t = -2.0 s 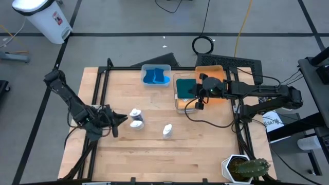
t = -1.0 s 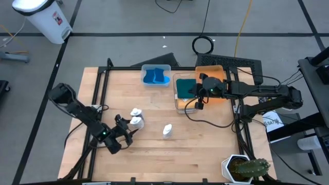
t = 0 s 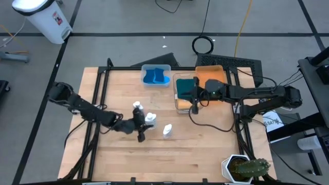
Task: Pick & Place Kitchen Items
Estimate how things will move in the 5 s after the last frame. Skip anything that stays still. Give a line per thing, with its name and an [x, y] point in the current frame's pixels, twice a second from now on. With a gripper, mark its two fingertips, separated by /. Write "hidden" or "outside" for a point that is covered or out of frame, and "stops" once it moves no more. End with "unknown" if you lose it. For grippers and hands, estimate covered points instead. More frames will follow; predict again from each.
white dish soap bottle: [151, 121] [157, 112] [151, 116] [149, 120] stops
white dish soap bottle: [138, 109] [147, 100] [149, 102] stops
robot's left gripper: [153, 123]/[153, 126] [158, 113]/[159, 116] [153, 118]/[154, 120] [150, 122]/[150, 124] [150, 120]/[151, 128] [149, 119]/[151, 129] [145, 115]/[147, 125] [144, 114]/[146, 124] stops
robot's right gripper: [179, 96]/[180, 95] [177, 106]/[176, 95] [173, 110]/[172, 100] [172, 110]/[171, 100] [172, 110]/[171, 100] [171, 112]/[170, 102] [162, 116]/[160, 107] [154, 121]/[151, 112] [152, 119]/[150, 110] stops

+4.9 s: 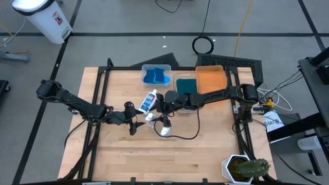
white dish soap bottle: [151, 120] [151, 120] [151, 118] [151, 116] [156, 108] [171, 97] [188, 92] [206, 88] [216, 86] stops
robot's left gripper: [144, 113]/[146, 123] [144, 113]/[146, 122] [144, 113]/[146, 122] [144, 113]/[146, 122] [144, 114]/[146, 122] [144, 114]/[146, 122] [144, 113]/[146, 122] [144, 113]/[146, 121] [144, 113]/[146, 121] [145, 107]/[148, 115] [143, 103]/[149, 110]
robot's right gripper: [152, 120]/[150, 111] [151, 118]/[150, 112] [150, 117]/[150, 113] [151, 117]/[150, 114] [155, 105]/[155, 103] [171, 87]/[171, 85] [194, 67]/[195, 65] [209, 65]/[210, 65] [207, 68]/[208, 68] [200, 72]/[202, 70] [194, 78]/[198, 71]

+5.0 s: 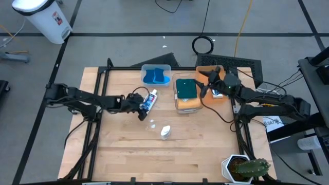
white dish soap bottle: [149, 102] [150, 101] [152, 101] [155, 101] [161, 101] [162, 100] [162, 101] [167, 96] [196, 74] [205, 72] [205, 73]
robot's left gripper: [143, 103]/[149, 110] [144, 104]/[150, 111] [144, 107]/[147, 111] [147, 101]/[149, 104] [160, 104]/[160, 107] [160, 104]/[161, 108] [160, 104]/[160, 108] [160, 102]/[161, 111] stops
robot's right gripper: [194, 78]/[198, 71] [192, 82]/[197, 74] [192, 82]/[196, 74] [191, 83]/[195, 76] [182, 95]/[183, 86] [173, 98]/[173, 89] [171, 97]/[171, 92] [175, 94]/[175, 91] [200, 66]/[202, 64] [206, 68]/[208, 66] [203, 69]/[206, 68]

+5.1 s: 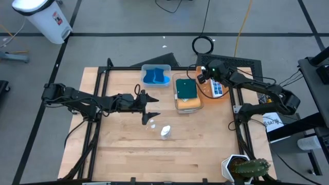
white dish soap bottle: [166, 133] [166, 133] [166, 133] [166, 133] [166, 133] [166, 133] [166, 133] [167, 132] [168, 130] [169, 129] [171, 124]
robot's left gripper: [159, 101]/[161, 113] [159, 105]/[160, 117] [158, 127]/[156, 140] [162, 126]/[163, 138] [167, 125]/[170, 136] [169, 132]/[169, 134] [169, 132]/[169, 135] [169, 132]/[170, 134] [170, 130]/[170, 132] [171, 130]/[171, 132] [170, 125]/[170, 127]
robot's right gripper: [203, 69]/[206, 67] [201, 68]/[209, 62] [199, 75]/[205, 67] [194, 84]/[198, 75] [188, 97]/[191, 88] [173, 120]/[173, 111] [167, 129]/[166, 120] [168, 133]/[166, 124] [166, 132]/[165, 125] [167, 128]/[167, 125] [183, 118]/[182, 115]

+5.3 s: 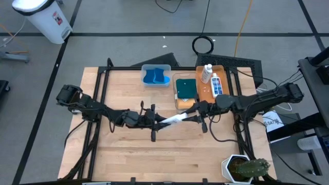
white dish soap bottle: [172, 121] [174, 122] [179, 113] [193, 97] [207, 82] [209, 90] stops
robot's left gripper: [170, 121]/[171, 123] [171, 121]/[171, 127] [171, 117]/[170, 130] [170, 119]/[170, 132] [170, 119]/[170, 131] [170, 119]/[170, 131] [170, 119]/[170, 131] [153, 105]/[154, 118] [134, 103]/[134, 116] [127, 101]/[127, 113] [126, 101]/[127, 112]
robot's right gripper: [183, 119]/[183, 116] [183, 120]/[182, 117] [191, 112]/[190, 109] [201, 95]/[202, 92] [213, 81]/[215, 79] [211, 87]/[213, 85] [207, 90]/[213, 84] [208, 87]/[212, 79] [225, 91]/[228, 82] [215, 94]/[219, 86] [208, 95]/[211, 87]

